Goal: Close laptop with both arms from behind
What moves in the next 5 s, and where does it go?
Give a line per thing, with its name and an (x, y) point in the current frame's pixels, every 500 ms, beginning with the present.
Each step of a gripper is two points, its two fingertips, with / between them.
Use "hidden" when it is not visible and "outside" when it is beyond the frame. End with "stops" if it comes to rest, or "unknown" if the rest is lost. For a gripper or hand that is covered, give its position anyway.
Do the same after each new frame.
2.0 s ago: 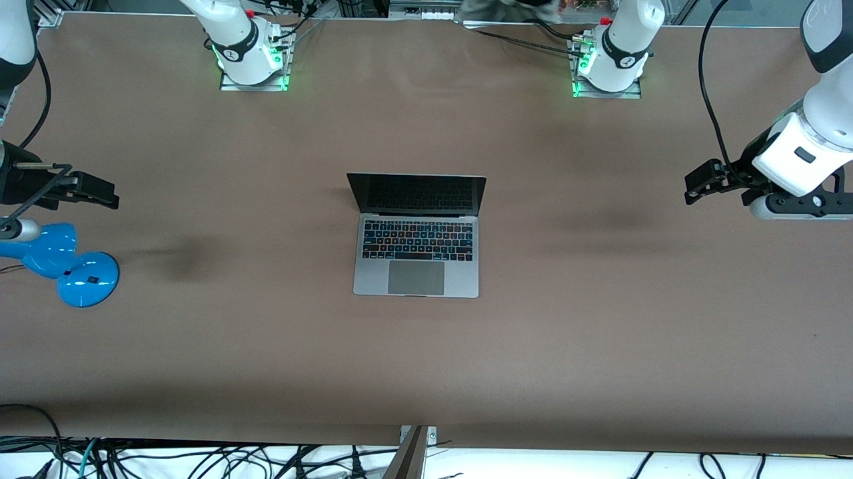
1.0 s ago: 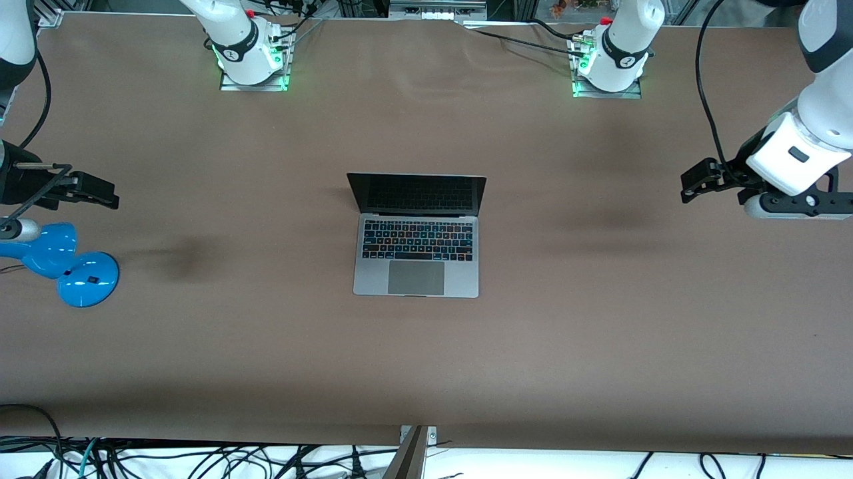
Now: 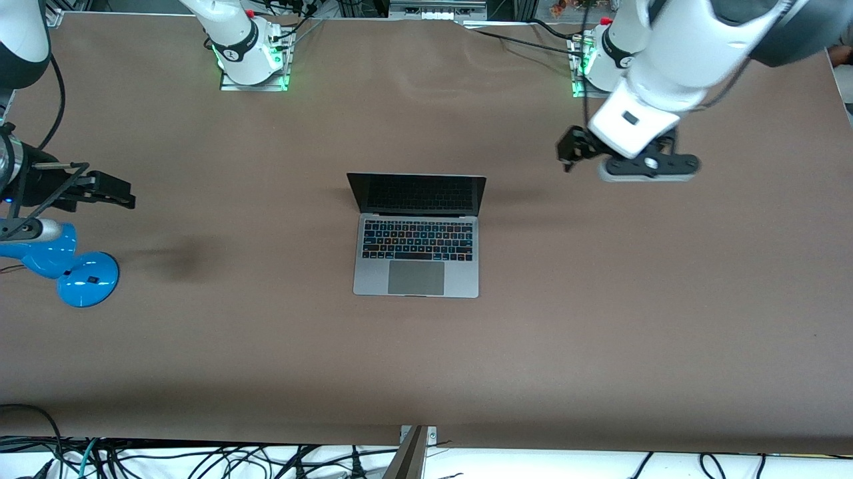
robot's left gripper: (567, 167)/(618, 166) (510, 141)/(559, 140) (480, 140)/(526, 137) (467, 138)/(512, 133) (461, 139)/(499, 133) (470, 147)/(477, 146) (471, 157)/(471, 156) (470, 174)/(470, 174) (472, 184)/(473, 183) (469, 188)/(469, 188) (468, 195)/(468, 195)
robot's right gripper: (78, 206)/(132, 204) (150, 205)/(201, 195) (245, 187)/(290, 185) (325, 173)/(338, 173) (360, 164)/(360, 164) (376, 160)/(377, 160) (389, 161)/(389, 161) (397, 169)/(398, 169) (399, 180)/(399, 180) (397, 188)/(398, 188) (395, 197)/(395, 197)

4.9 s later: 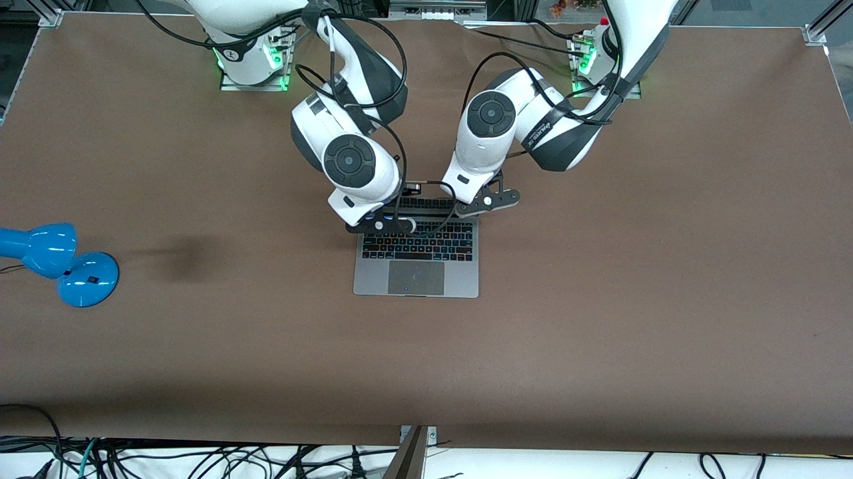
robot's left gripper: (468, 191)/(468, 191) (466, 200)/(466, 200) (466, 201)/(466, 201) (468, 216)/(468, 216) (469, 223)/(470, 223) (472, 231)/(472, 231) (471, 240)/(471, 240) (472, 249)/(472, 249) (472, 256)/(472, 256) stops
robot's right gripper: (395, 194)/(395, 194) (392, 206)/(393, 206) (389, 217)/(389, 217) (387, 228)/(388, 228) (384, 237)/(385, 237) (387, 247)/(387, 247) (387, 254)/(388, 254) (386, 264)/(387, 264) (387, 270)/(388, 270) (387, 277)/(387, 277) (387, 277)/(387, 277)

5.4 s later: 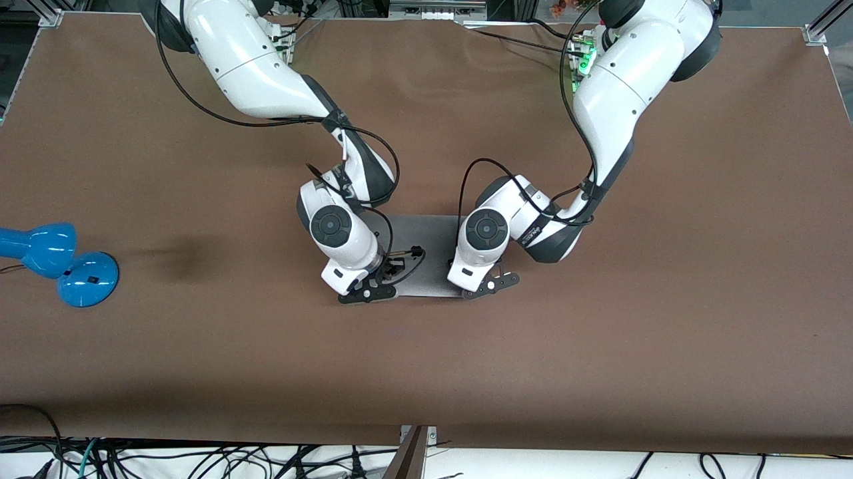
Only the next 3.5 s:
robot's left gripper: (472, 263)/(472, 263) (470, 266)/(491, 259) (471, 251)/(511, 239) (505, 220)/(549, 210) (559, 182)/(606, 175) (609, 157)/(659, 155) (666, 134)/(717, 135) (720, 126)/(771, 129)
robot's right gripper: (381, 278)/(387, 277) (356, 273)/(378, 271) (310, 252)/(342, 251) (242, 226)/(287, 228) (176, 211)/(227, 214) (106, 209)/(159, 213) (71, 208)/(124, 211) (67, 208)/(121, 210)

